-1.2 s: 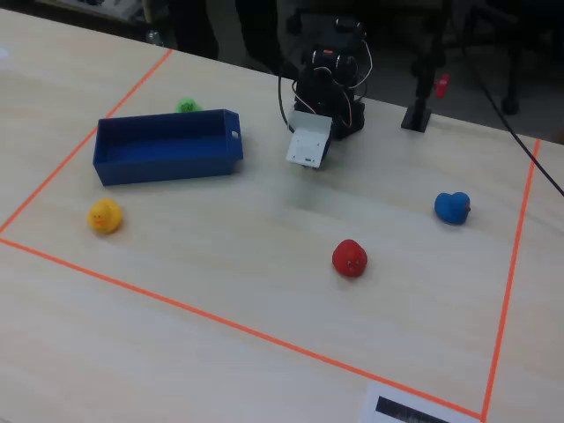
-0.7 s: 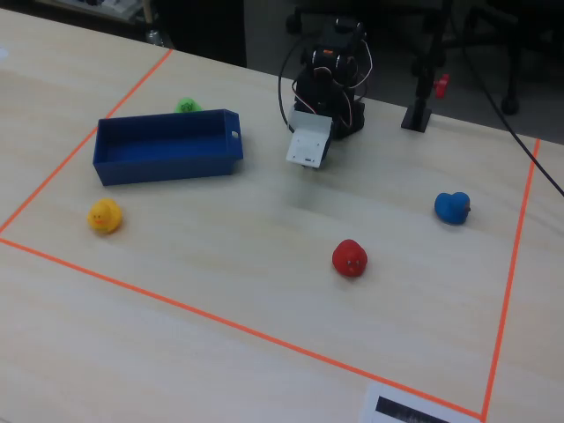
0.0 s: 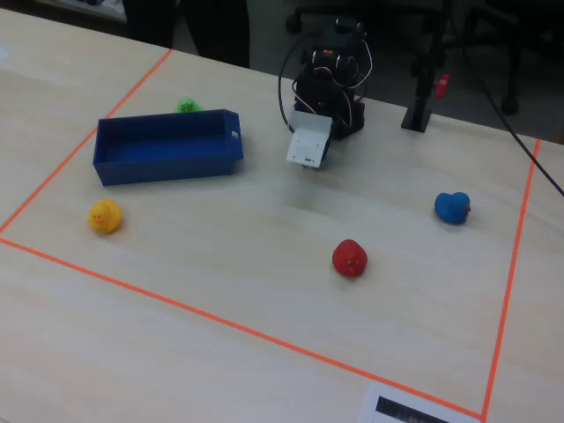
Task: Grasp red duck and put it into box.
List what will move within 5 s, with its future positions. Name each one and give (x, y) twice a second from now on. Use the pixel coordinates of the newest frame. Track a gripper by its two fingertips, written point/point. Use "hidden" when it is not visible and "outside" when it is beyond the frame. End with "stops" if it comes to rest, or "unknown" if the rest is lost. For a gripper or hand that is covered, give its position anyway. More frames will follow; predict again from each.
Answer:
red duck: (350, 258) (350, 258) (350, 258) (350, 258) (350, 258) (350, 258) (350, 258) (350, 258) (341, 256) (297, 222) (250, 188)
black gripper: (303, 167)/(312, 168) (303, 167)/(312, 168) (303, 167)/(312, 168) (300, 170)/(309, 171) (325, 189)/(355, 190) (349, 223)/(393, 216) (336, 248)/(383, 243) (332, 263)/(375, 261) (330, 267)/(356, 266) (284, 232)/(299, 235) (234, 196)/(246, 200)

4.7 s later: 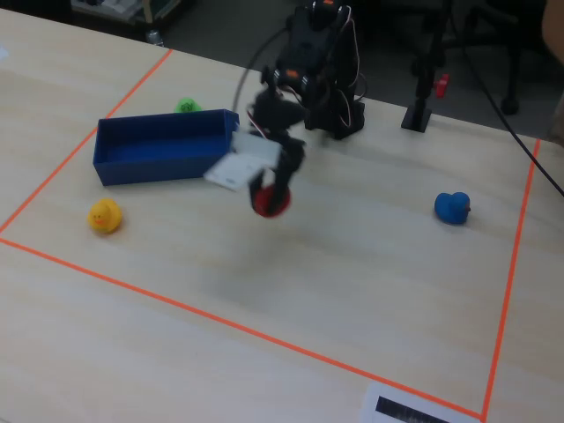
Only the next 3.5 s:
red duck: (271, 200) (236, 181) (202, 161) (168, 142) (171, 142) stops
black gripper: (255, 210)/(269, 214) (219, 187)/(230, 191) (184, 164)/(192, 167) (149, 141)/(153, 144) (210, 100)/(217, 102) (287, 108)/(296, 109) (305, 162)/(314, 162) (300, 166)/(309, 167)

